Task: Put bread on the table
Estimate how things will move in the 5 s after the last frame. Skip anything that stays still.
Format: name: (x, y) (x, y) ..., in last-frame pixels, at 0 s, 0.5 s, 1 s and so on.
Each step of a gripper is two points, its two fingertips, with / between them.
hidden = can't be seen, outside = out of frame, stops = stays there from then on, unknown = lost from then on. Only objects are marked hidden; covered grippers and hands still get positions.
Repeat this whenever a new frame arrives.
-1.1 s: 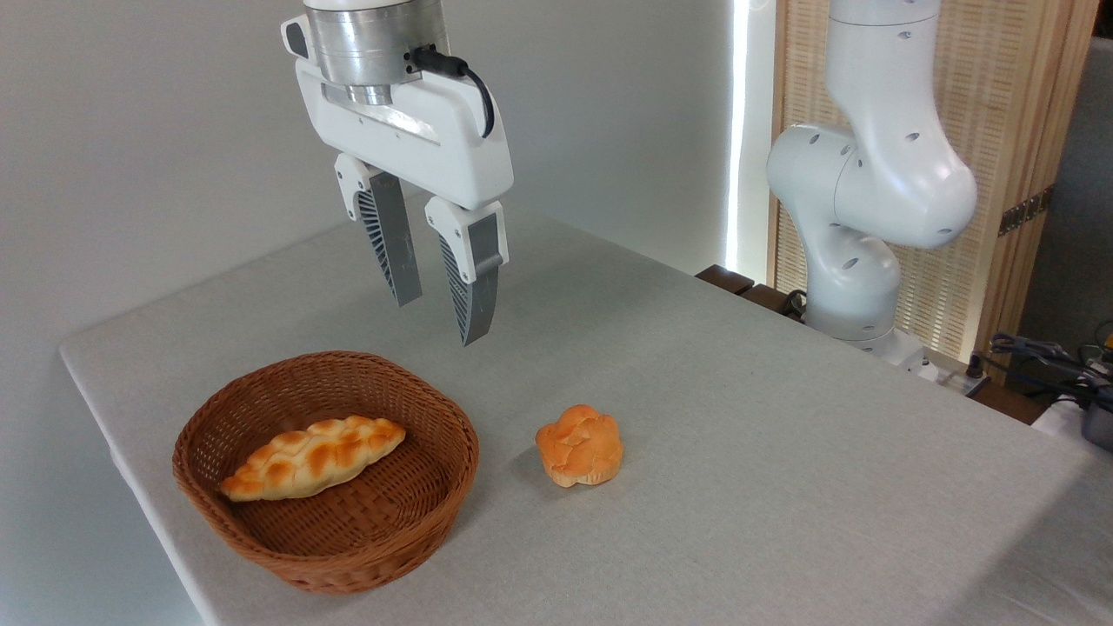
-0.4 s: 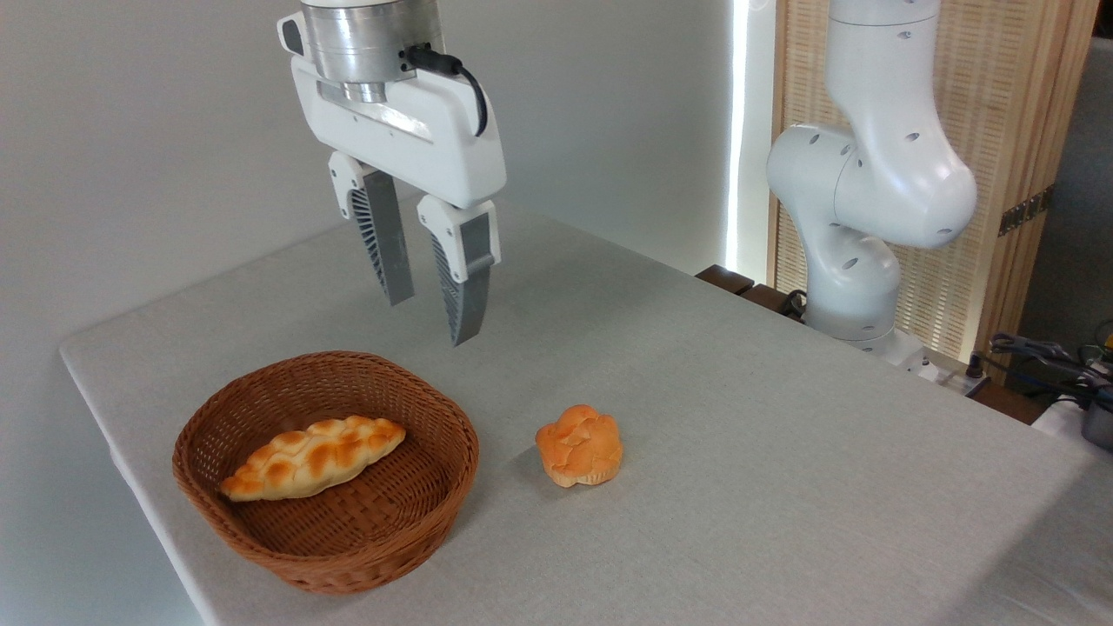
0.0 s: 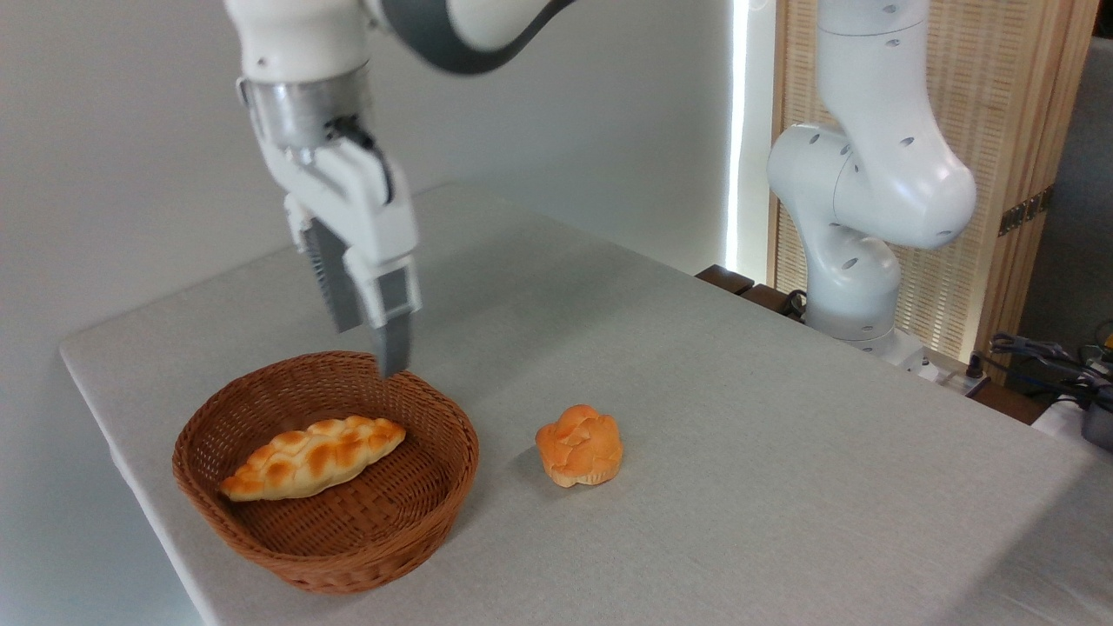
long braided bread loaf: (313, 459) (313, 459) (313, 459) (313, 459) (312, 458) (304, 413) (429, 352) (498, 340) (509, 350) (510, 361) (511, 372)
white gripper with grey fingers: (348, 327)/(393, 372) (308, 398)/(348, 445) (315, 433)/(346, 478) (319, 440)/(343, 477) (320, 442)/(338, 471) (314, 392)/(333, 417) (437, 328)/(456, 349) (503, 322)/(522, 340) (477, 312)/(504, 335) (434, 298)/(471, 329) (391, 283)/(438, 322)

